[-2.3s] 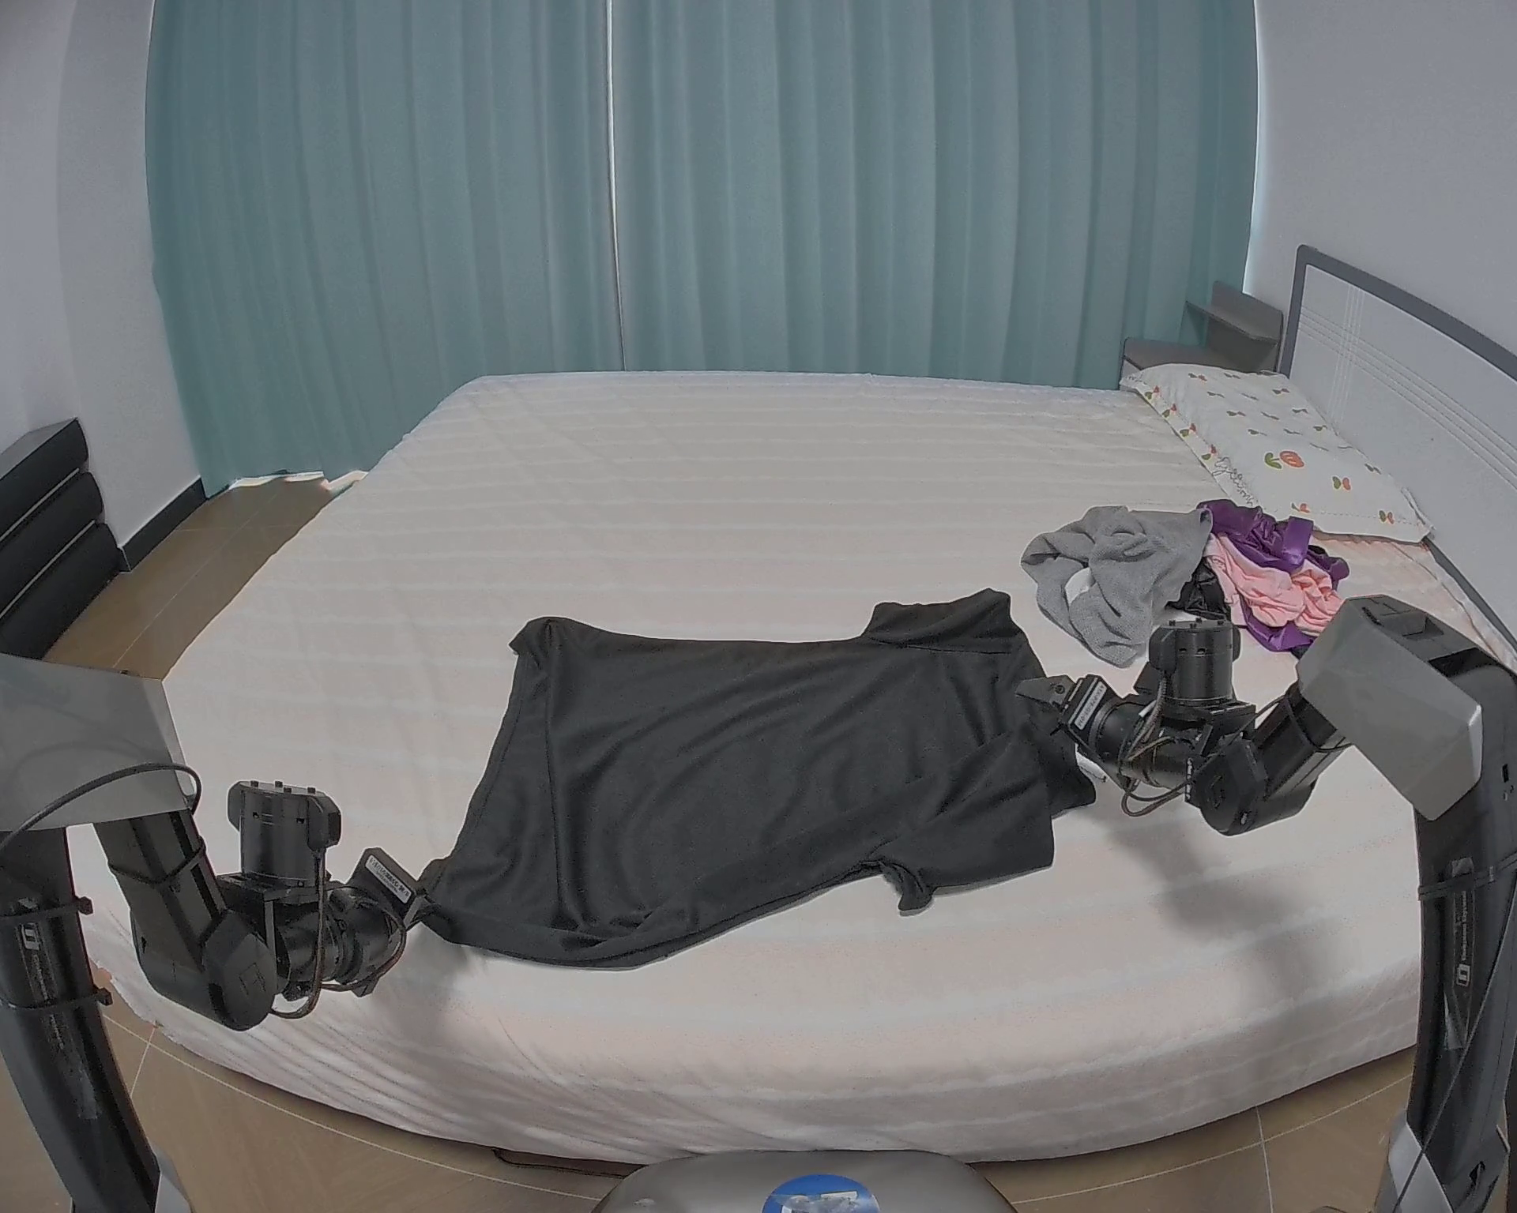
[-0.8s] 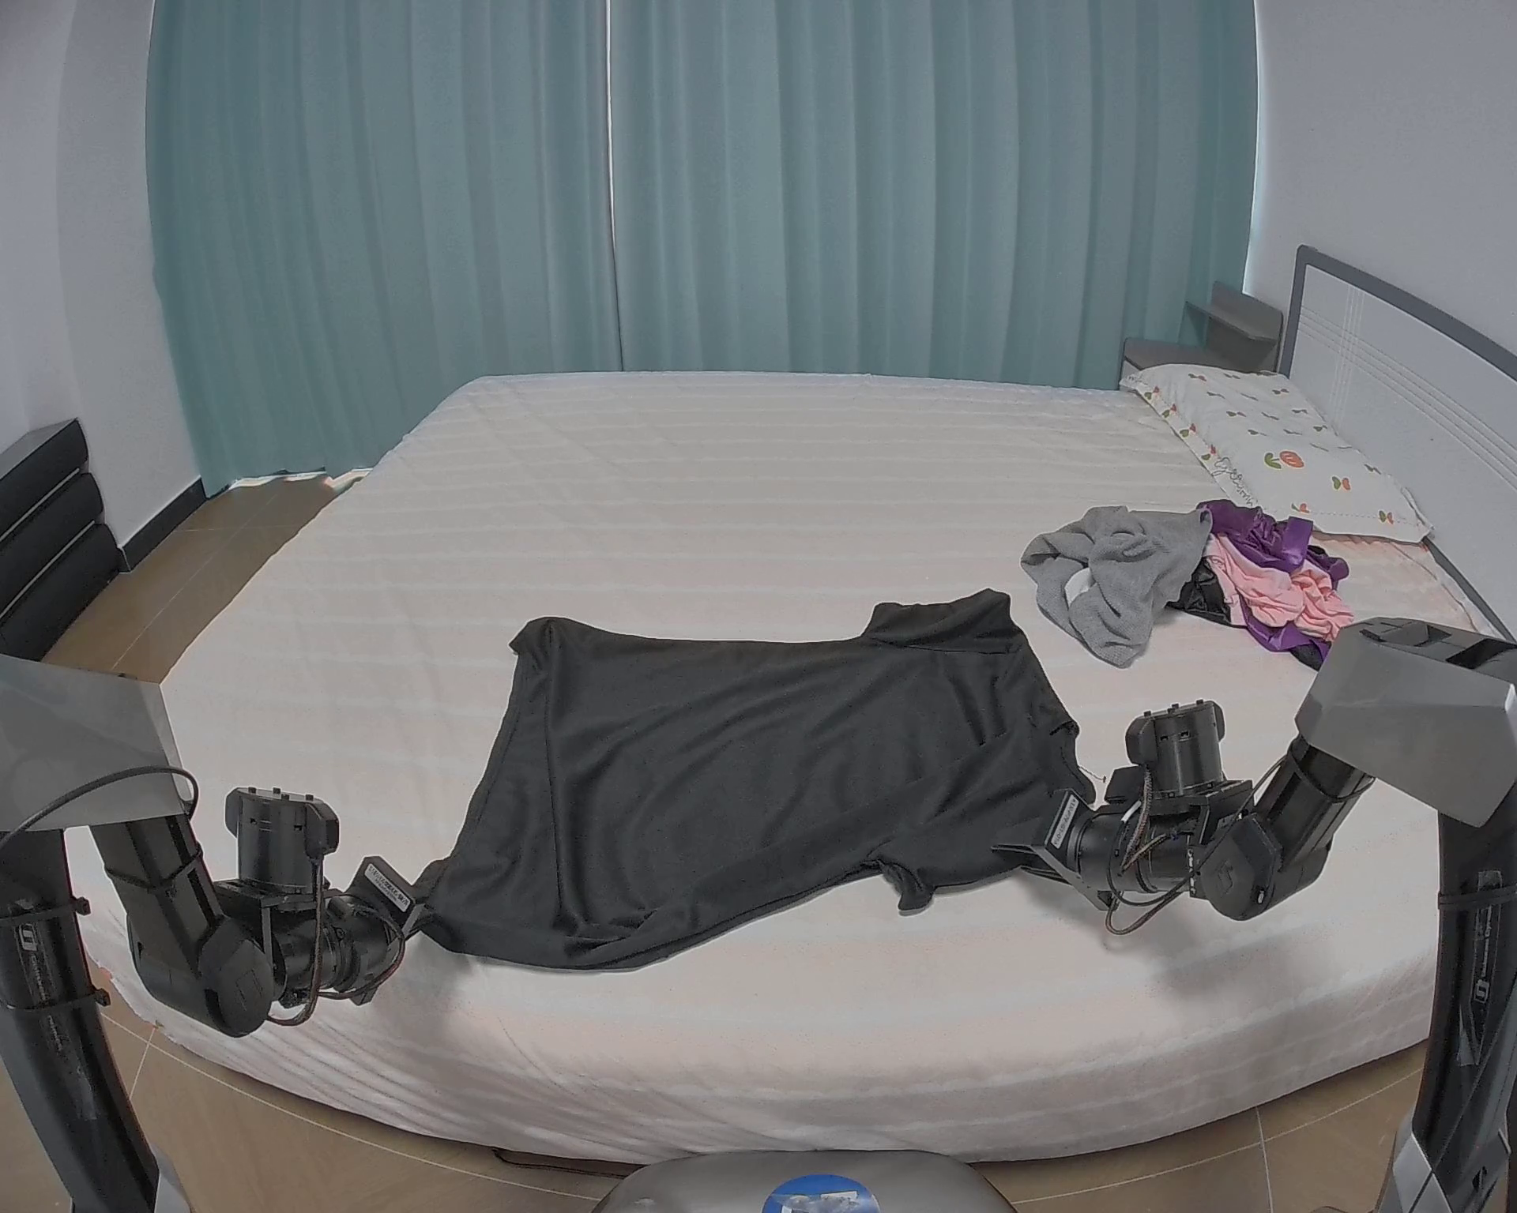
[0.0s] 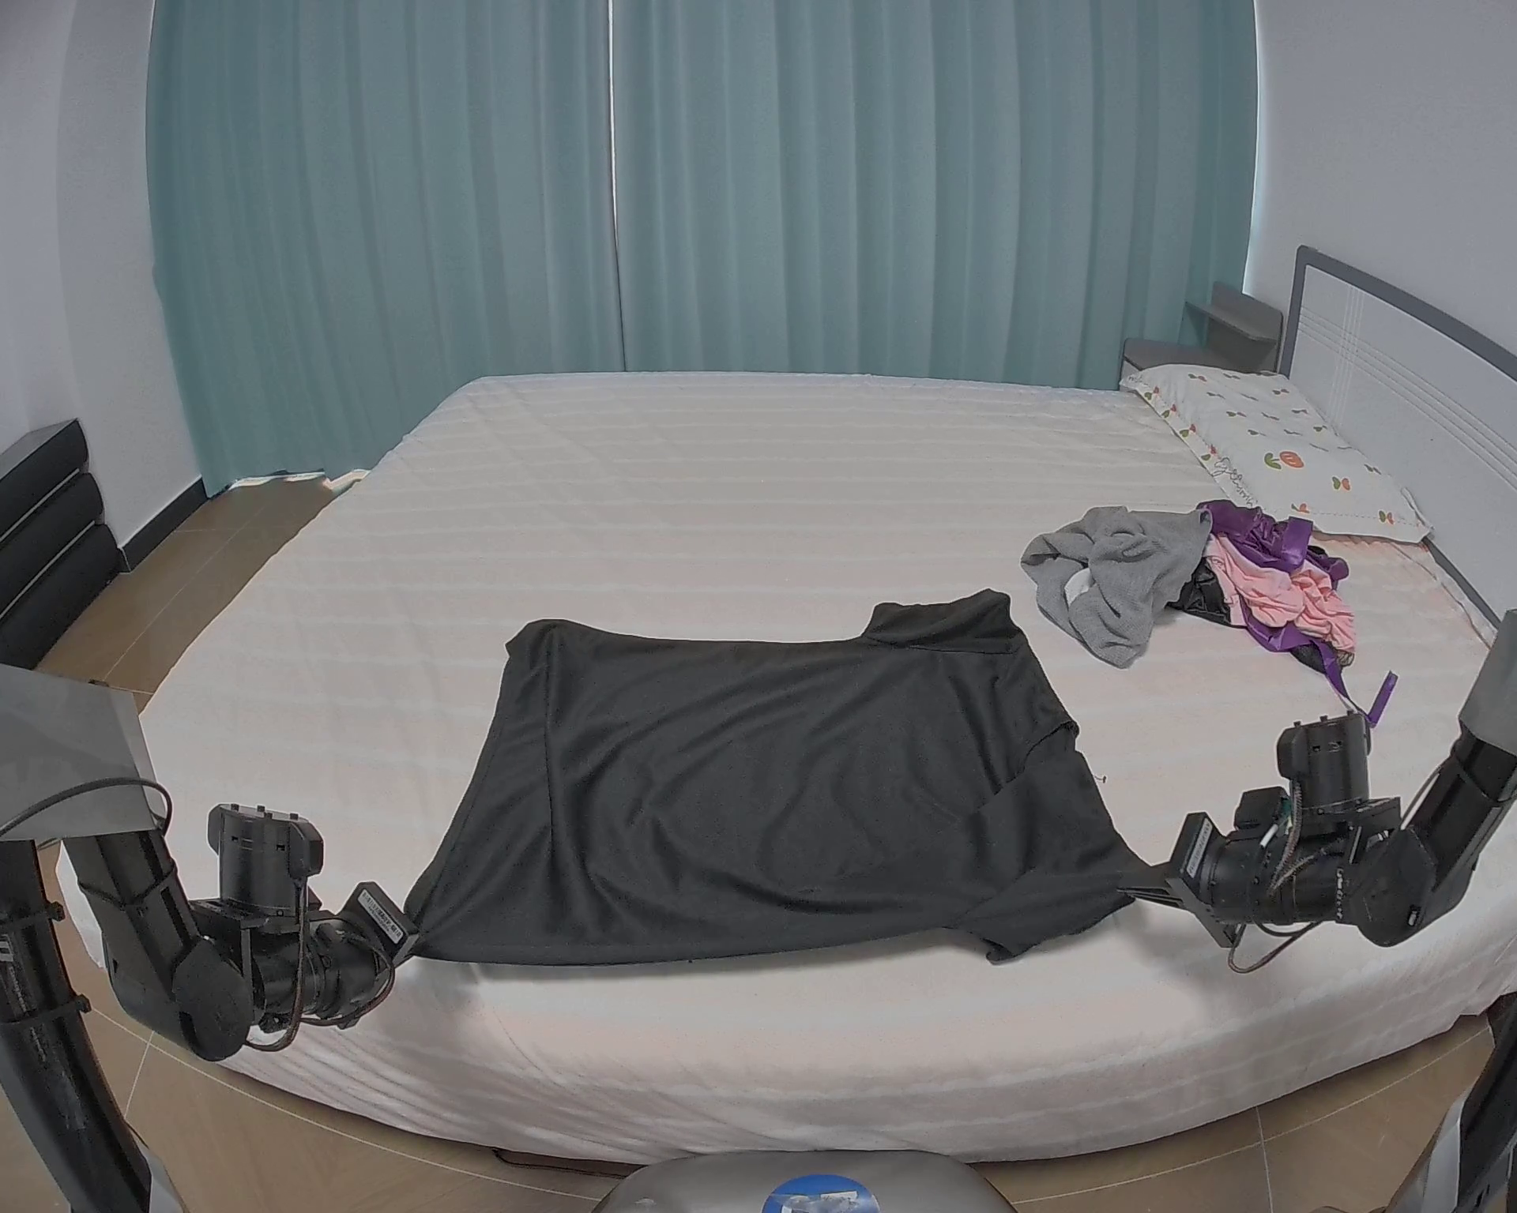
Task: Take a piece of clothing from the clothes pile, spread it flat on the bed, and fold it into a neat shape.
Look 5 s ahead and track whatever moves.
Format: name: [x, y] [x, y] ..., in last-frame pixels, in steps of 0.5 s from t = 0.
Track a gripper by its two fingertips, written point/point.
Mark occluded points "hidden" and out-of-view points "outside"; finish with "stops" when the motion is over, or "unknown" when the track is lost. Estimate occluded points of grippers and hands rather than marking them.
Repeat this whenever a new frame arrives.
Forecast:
black T-shirt: [777, 794] [793, 829] [799, 848] [801, 860] [801, 860] [801, 860] [802, 860] [804, 861] [806, 862] [806, 862] [806, 887]
robot's left gripper: [415, 947]/[419, 943] [432, 1018]/[436, 1015] [422, 1041]/[427, 1039] [407, 1059]/[457, 1033] [392, 1058]/[476, 1011] [405, 1055]/[484, 1003] [404, 1054]/[483, 1000] [405, 1055]/[484, 1002] [405, 1054]/[484, 1002] [399, 1028]/[477, 974] [399, 1021]/[474, 962]
robot's right gripper: [1125, 879]/[1129, 883] [1171, 955]/[1174, 958] [1177, 1005]/[1181, 1007] [1127, 997]/[1192, 1023] [1127, 933]/[1193, 959] [1114, 919]/[1177, 940] [1150, 973]/[1156, 975] [1173, 998]/[1177, 999] [1156, 1010]/[1202, 1018] [1169, 924]/[1225, 953] [1176, 893]/[1225, 932]

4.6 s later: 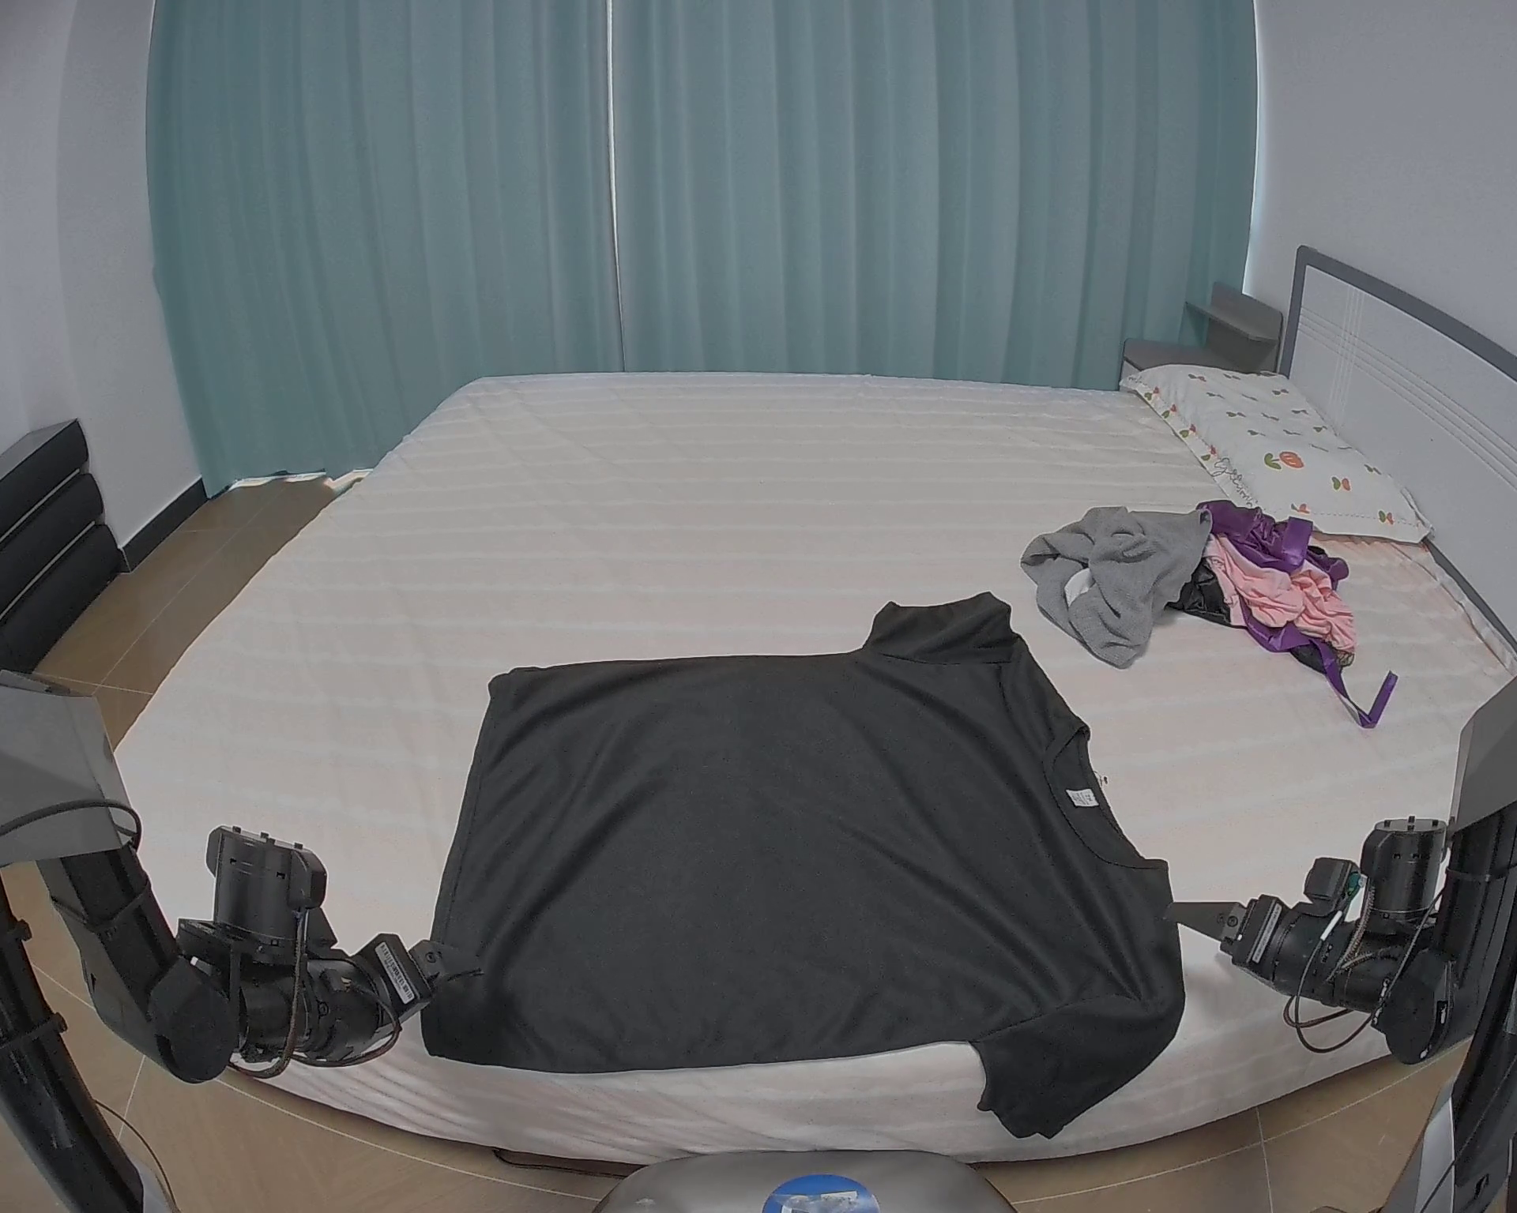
black T-shirt: [806, 862] [806, 893] [806, 908] [806, 923] [806, 926] [806, 926] [803, 922] [794, 912] stops
robot's left gripper: [398, 1025]/[476, 969] [398, 1017]/[473, 957] [401, 972]/[471, 906] [423, 810]/[485, 738] [452, 744]/[509, 679] [470, 754]/[526, 694] [481, 700]/[484, 696] [447, 662]/[450, 659] [449, 667]/[453, 664] [445, 681]/[449, 677] [443, 695]/[447, 691]
robot's right gripper: [1174, 907]/[1226, 942] [1176, 892]/[1225, 932] [1176, 892]/[1225, 932] [1174, 882]/[1220, 927] [1167, 886]/[1212, 932] [1159, 892]/[1205, 938] [1158, 892]/[1204, 937] [1156, 876]/[1202, 922] [1110, 786]/[1160, 831] [1052, 693]/[1107, 743] [1014, 704]/[1070, 749]

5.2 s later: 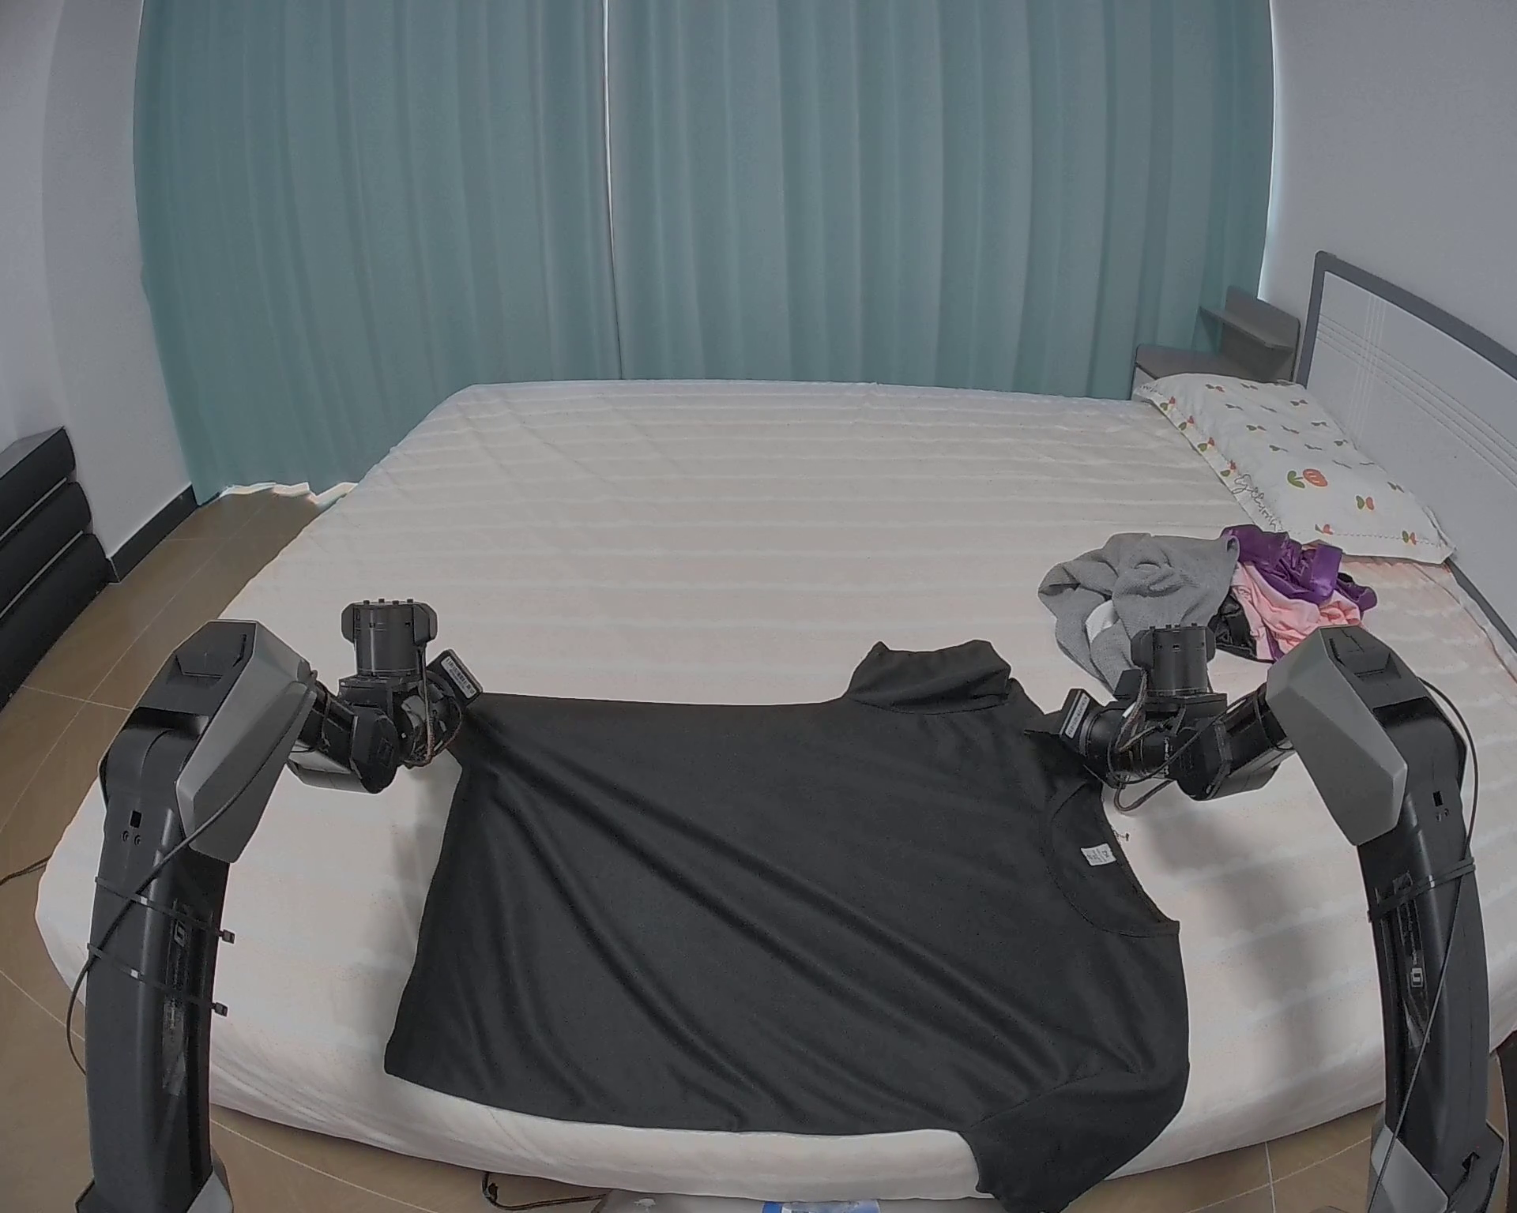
black T-shirt: [789, 914] [792, 906] [792, 895] [792, 900] [792, 900] [792, 900] [792, 889] [792, 842] [792, 824] stops
robot's left gripper: [443, 696]/[447, 693] [442, 676]/[446, 672] [445, 676]/[449, 673] [418, 724]/[475, 674] [380, 767]/[446, 707] [345, 893]/[418, 826] [387, 976]/[465, 910] [388, 1012]/[463, 949] [400, 991]/[466, 922] [420, 980]/[474, 928] [425, 981]/[429, 978]
robot's right gripper: [1027, 725]/[1051, 744] [1064, 694]/[1067, 697] [1069, 677]/[1072, 680] [1053, 670]/[1101, 719] [1106, 702]/[1160, 757] [1177, 833]/[1231, 882] [1187, 889]/[1234, 928] [1184, 907]/[1227, 951] stops

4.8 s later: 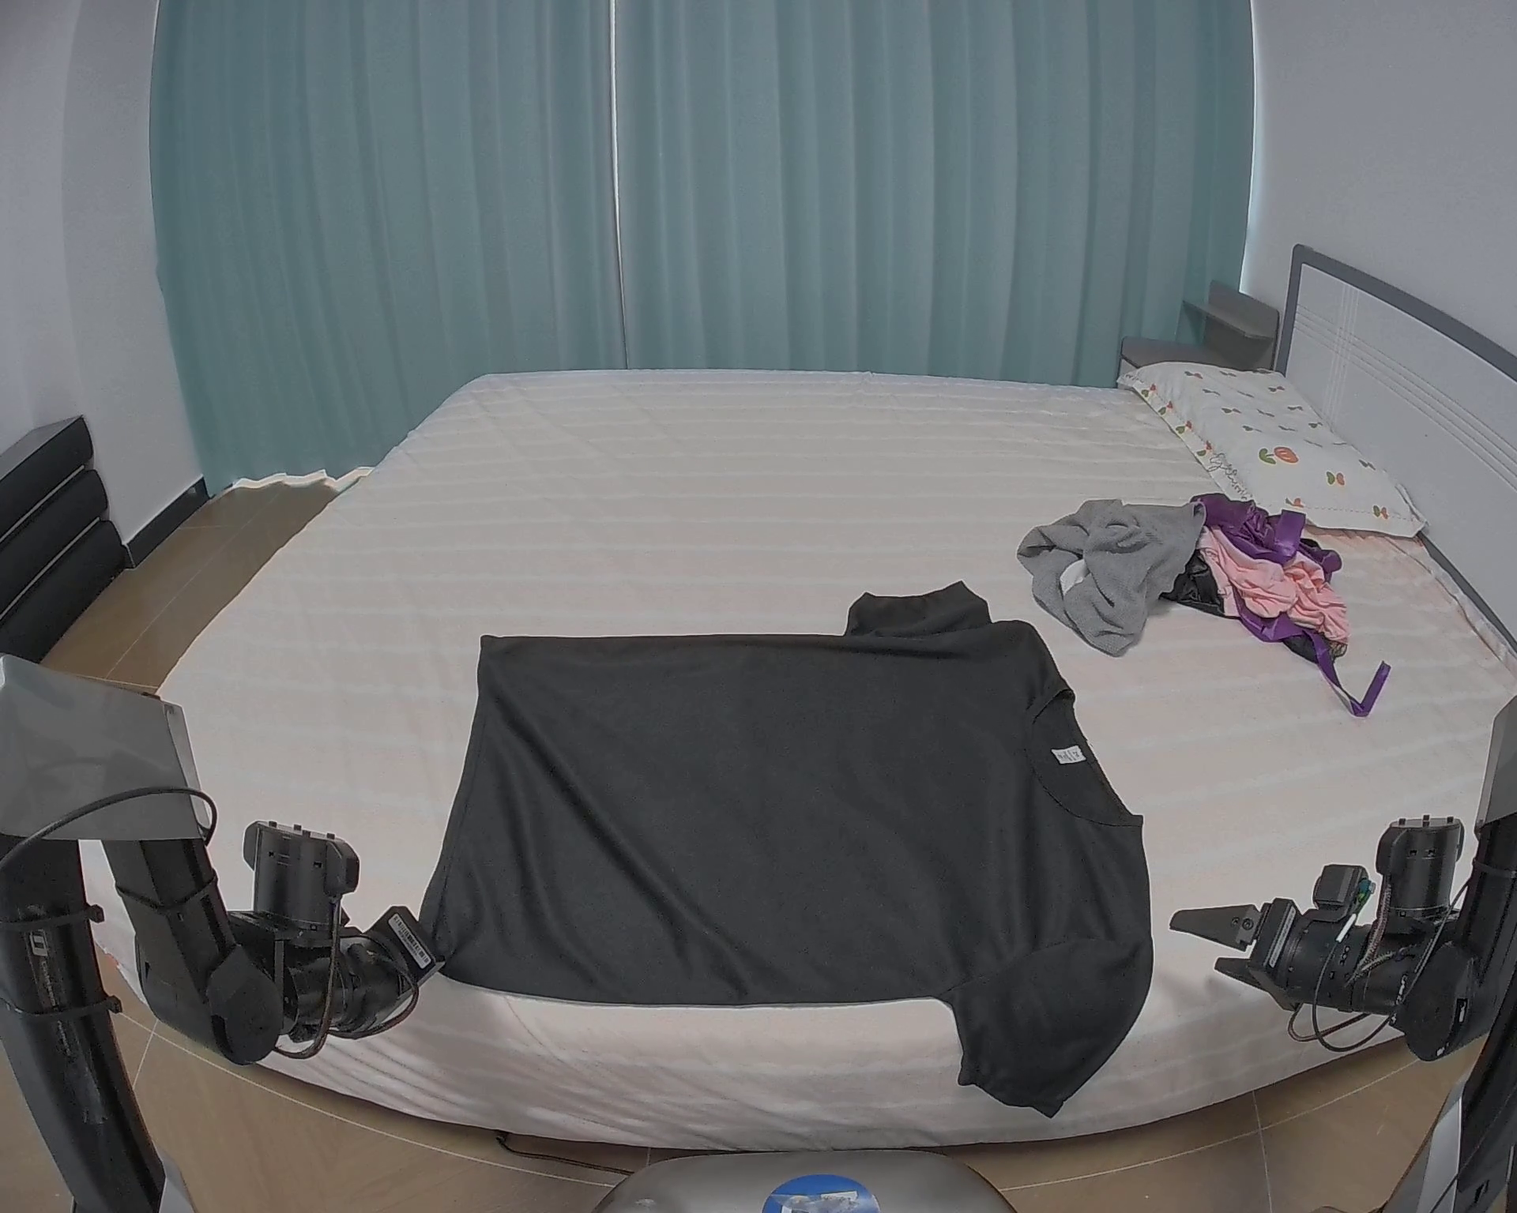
robot's left gripper: [433, 967]/[436, 964] [412, 990]/[416, 987] stops
robot's right gripper: [1178, 916]/[1220, 960] [1175, 921]/[1218, 964] [1161, 921]/[1205, 961] [1141, 905]/[1190, 942] [1110, 879]/[1161, 914] [1108, 890]/[1149, 918] [1134, 874]/[1137, 876] [1125, 824]/[1129, 827] [1109, 828]/[1157, 874] [1102, 908]/[1154, 935] [1060, 918]/[1114, 946]

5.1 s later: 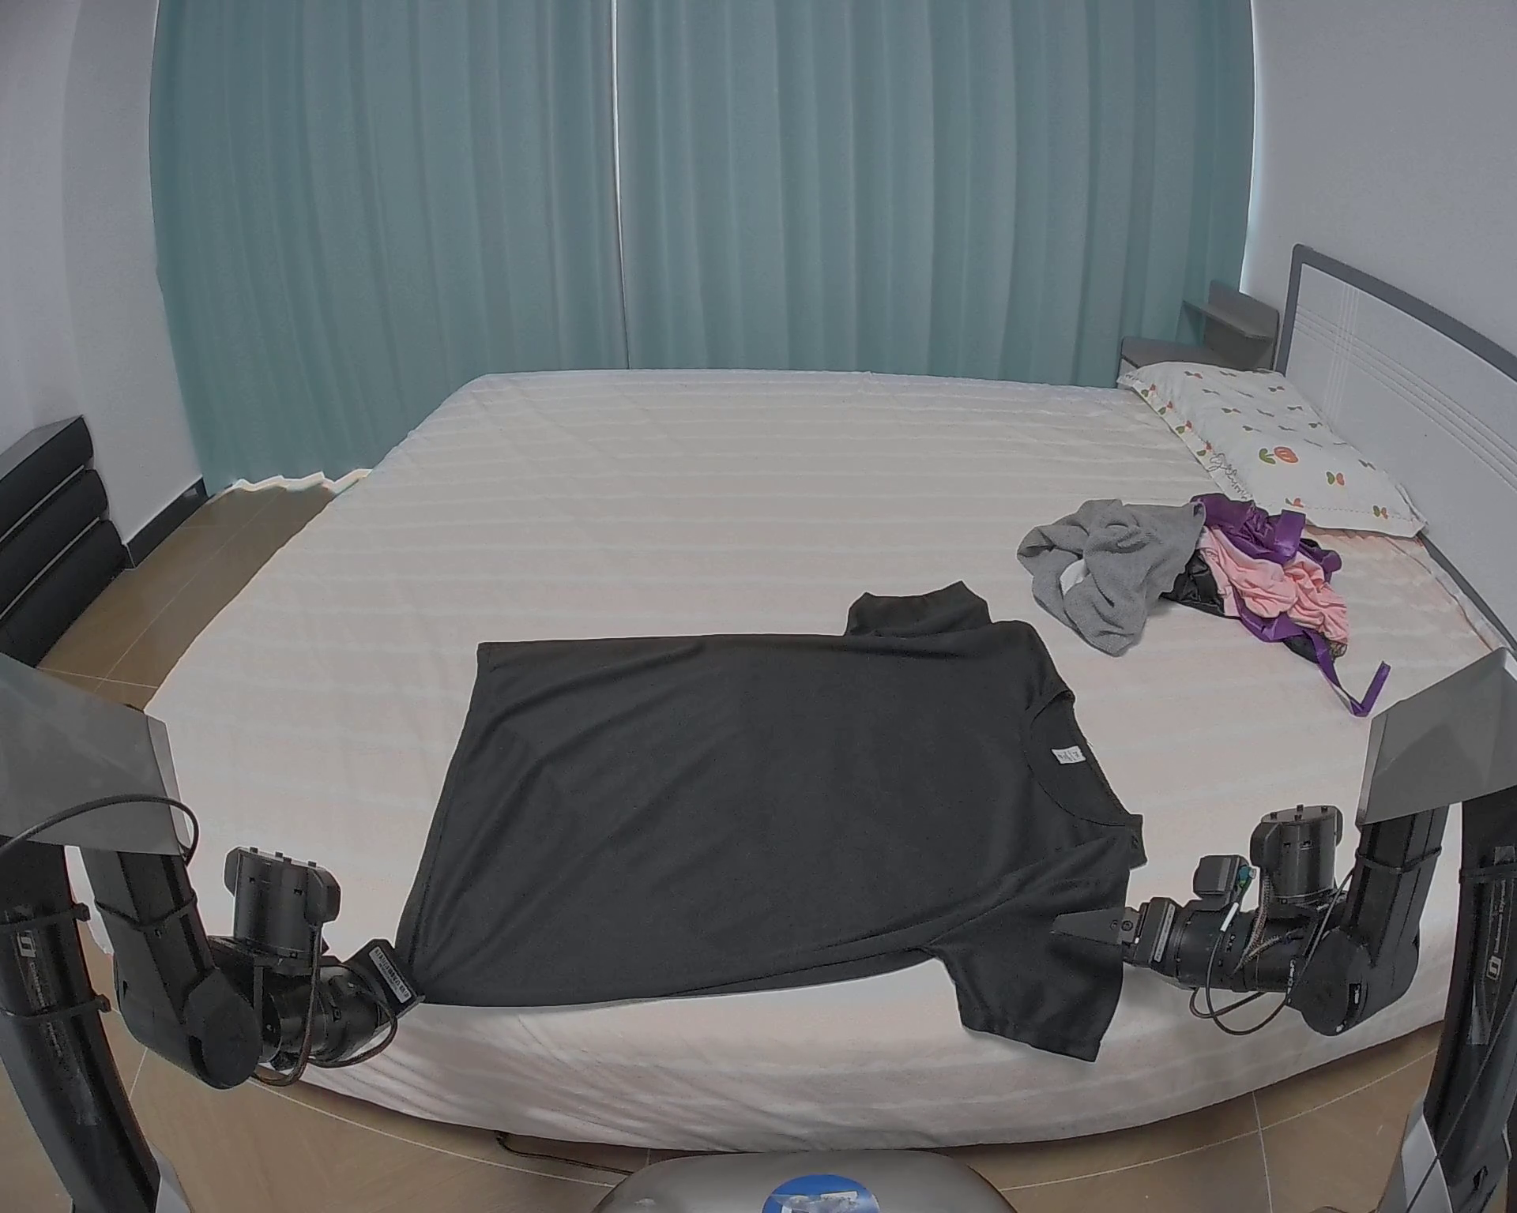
black T-shirt: [782, 817] [782, 817] [785, 820] [785, 824] [785, 834] [789, 856] [792, 872] [792, 861] [792, 850] stops
robot's left gripper: [405, 998]/[409, 995] [405, 998]/[409, 995] [403, 997]/[407, 994] [392, 998]/[396, 995] [374, 1009]/[379, 1007] [366, 1028]/[371, 1027] [357, 1060]/[363, 1059] [348, 1077]/[354, 1077] [349, 966]/[355, 964] [350, 909]/[355, 907] [349, 905]/[354, 903]
robot's right gripper: [1060, 919]/[1114, 947] [1083, 931]/[1108, 944] [1133, 940]/[1136, 942] [1154, 958]/[1157, 960] [1163, 999]/[1166, 1000] [1183, 1037]/[1187, 1038] [1196, 1046]/[1200, 1047] [1207, 1059]/[1210, 1059] [1215, 970]/[1219, 971] [1205, 901]/[1208, 902] [1203, 908]/[1206, 910]

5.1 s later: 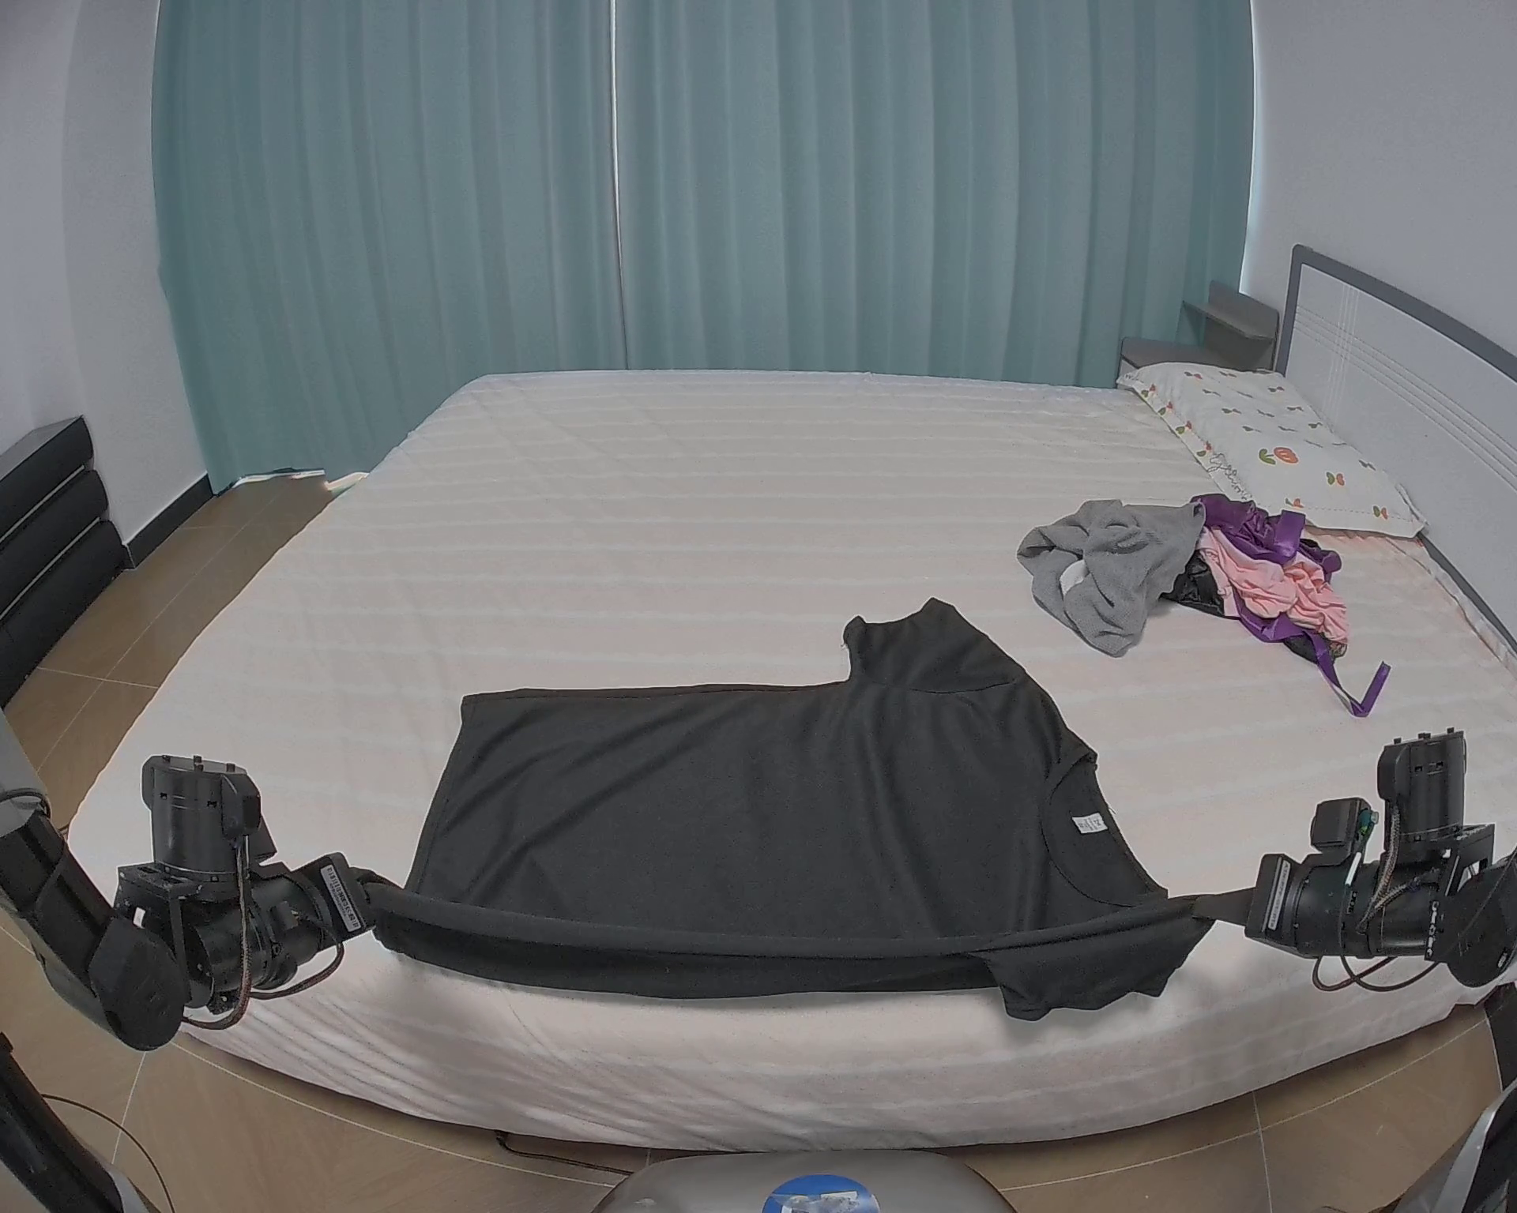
robot's left gripper: [352, 898]/[358, 896] [376, 873]/[381, 871] [386, 872]/[391, 870] [391, 865]/[396, 863] [407, 866]/[412, 864] [372, 883]/[455, 836] [348, 918]/[421, 856] [369, 935]/[428, 856] [375, 937]/[430, 854] [422, 923]/[478, 838] [428, 887]/[475, 798]
robot's right gripper: [1201, 903]/[1204, 904] [1172, 868]/[1175, 869] [1146, 837]/[1150, 839] [1141, 839]/[1144, 841] [1124, 843]/[1128, 844] [1089, 813]/[1160, 851] [1146, 825]/[1199, 877] [1152, 846]/[1192, 904] [1144, 874]/[1184, 930] stops

